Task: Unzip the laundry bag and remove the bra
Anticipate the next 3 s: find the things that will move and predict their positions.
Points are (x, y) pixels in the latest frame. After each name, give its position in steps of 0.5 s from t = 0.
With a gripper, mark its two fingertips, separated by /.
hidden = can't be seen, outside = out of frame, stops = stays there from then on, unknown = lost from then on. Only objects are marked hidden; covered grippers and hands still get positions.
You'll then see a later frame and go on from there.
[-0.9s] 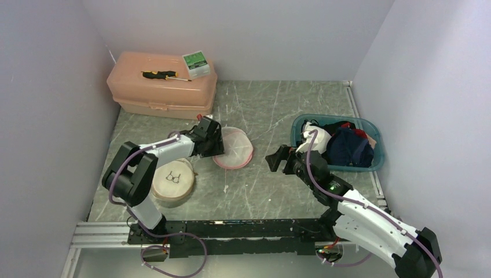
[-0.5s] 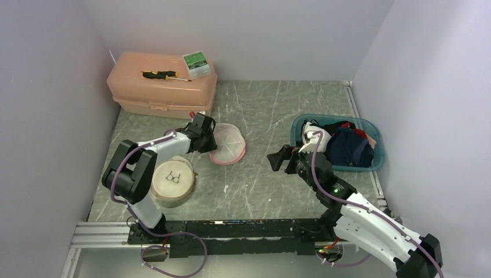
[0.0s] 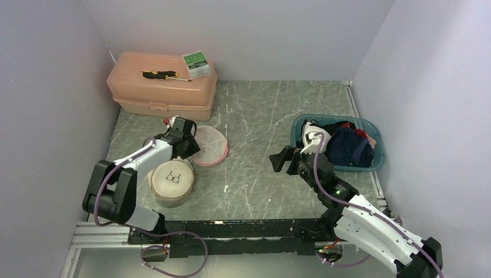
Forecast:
robot's left gripper: (192, 154)/(198, 150) (188, 136)/(208, 129) (164, 144)/(186, 140) (161, 150)/(184, 144) (159, 142)/(182, 136) (160, 141)/(181, 130) (169, 138)/(190, 129)
robot's right gripper: (271, 156)/(290, 155) (274, 151)/(293, 149) (279, 149)/(296, 145) (292, 135)/(310, 142) (297, 124)/(318, 130) (292, 116)/(312, 123) (262, 114)/(285, 113)

